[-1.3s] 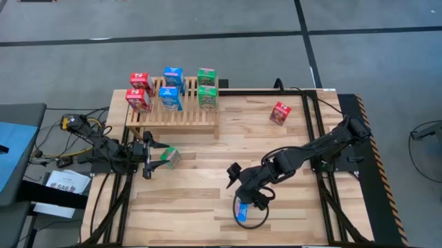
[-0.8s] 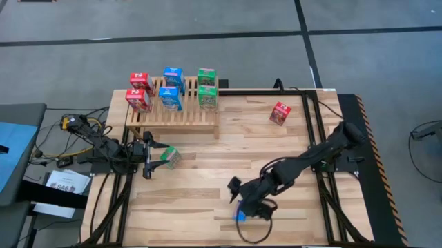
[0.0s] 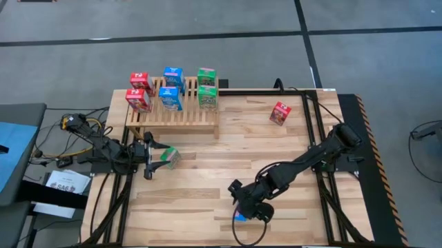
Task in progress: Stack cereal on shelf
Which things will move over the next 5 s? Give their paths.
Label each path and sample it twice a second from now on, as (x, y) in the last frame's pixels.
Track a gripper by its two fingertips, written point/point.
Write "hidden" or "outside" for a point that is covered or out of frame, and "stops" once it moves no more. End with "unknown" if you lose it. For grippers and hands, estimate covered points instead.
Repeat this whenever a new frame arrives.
blue cereal box: (242, 209) (240, 209) (239, 208) (236, 205) (222, 191) (207, 173) (194, 137) (190, 111) (193, 105) (195, 109) (197, 112)
robot's right gripper: (248, 217)/(233, 203) (247, 215)/(236, 203) (245, 213)/(236, 204) (239, 209)/(233, 200) (227, 197)/(222, 187) (213, 174)/(210, 163) (200, 135)/(200, 124) (197, 110)/(199, 100) (202, 108)/(205, 98) (204, 112)/(207, 103) (202, 113)/(205, 104)

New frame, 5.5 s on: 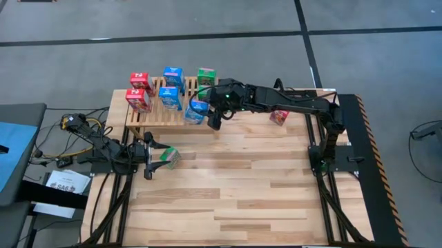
robot's right gripper: (201, 113)/(205, 102) (200, 113)/(205, 100) (205, 121)/(209, 108) (221, 136)/(224, 122) (229, 135)/(234, 123) (213, 137)/(217, 125) (201, 137)/(205, 125) (198, 129)/(204, 117) (199, 125)/(205, 114) (202, 128)/(207, 116) (181, 130)/(185, 114)

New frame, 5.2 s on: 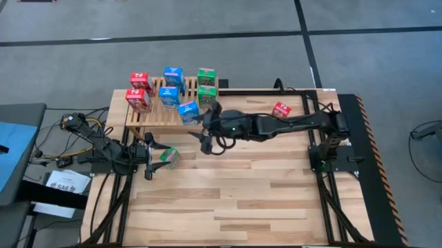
robot's right gripper: (188, 133)/(192, 118) (199, 138)/(204, 125) (199, 131)/(204, 119) (200, 124)/(205, 112) (197, 122)/(203, 111) (192, 123)/(198, 112) (193, 123)/(200, 113) (195, 127)/(202, 117) (192, 137)/(198, 126) (181, 139)/(186, 127) (181, 134)/(186, 123)

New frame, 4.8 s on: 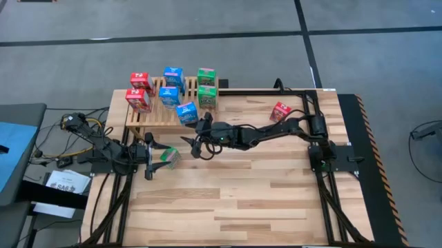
blue cereal box: (187, 114) (188, 112) (188, 112) (188, 111) (189, 111) (189, 111) (187, 111) (185, 111) (183, 111) (179, 111) (175, 112)
robot's right gripper: (181, 136)/(186, 124) (181, 132)/(186, 121) (181, 135)/(187, 123) (191, 134)/(197, 123) (201, 132)/(208, 120) (199, 124)/(206, 113) (193, 125)/(200, 114) (189, 122)/(195, 111) (188, 121)/(194, 110) (186, 120)/(192, 108) (178, 122)/(184, 111)

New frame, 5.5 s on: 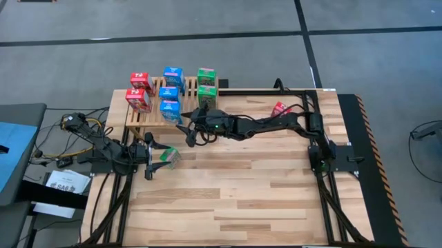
robot's right gripper: (176, 125)/(182, 114) (185, 126)/(190, 114) (203, 125)/(207, 111) (229, 115)/(233, 102) (258, 107)/(265, 96) (273, 110)/(282, 101) (276, 109)/(285, 101) (280, 111)/(289, 104) (276, 115)/(285, 107) (278, 113)/(290, 103) (277, 116)/(288, 107)

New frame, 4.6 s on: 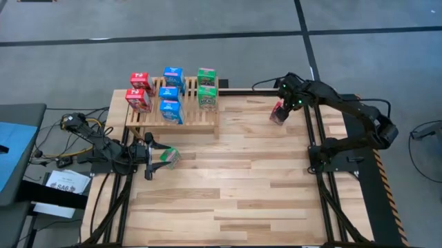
red cereal box: (280, 114) (280, 114) (280, 115) (276, 122) (262, 139) (251, 150) hidden hidden hidden hidden (218, 167)
robot's right gripper: (278, 113)/(289, 103) (276, 117)/(288, 108) (277, 117)/(285, 111) (276, 124)/(283, 119) (262, 143)/(268, 138) (242, 156)/(247, 149) (221, 164)/(224, 156) (218, 172)/(220, 162) (218, 173)/(220, 161) (219, 162)/(221, 148) (242, 155)/(245, 140)

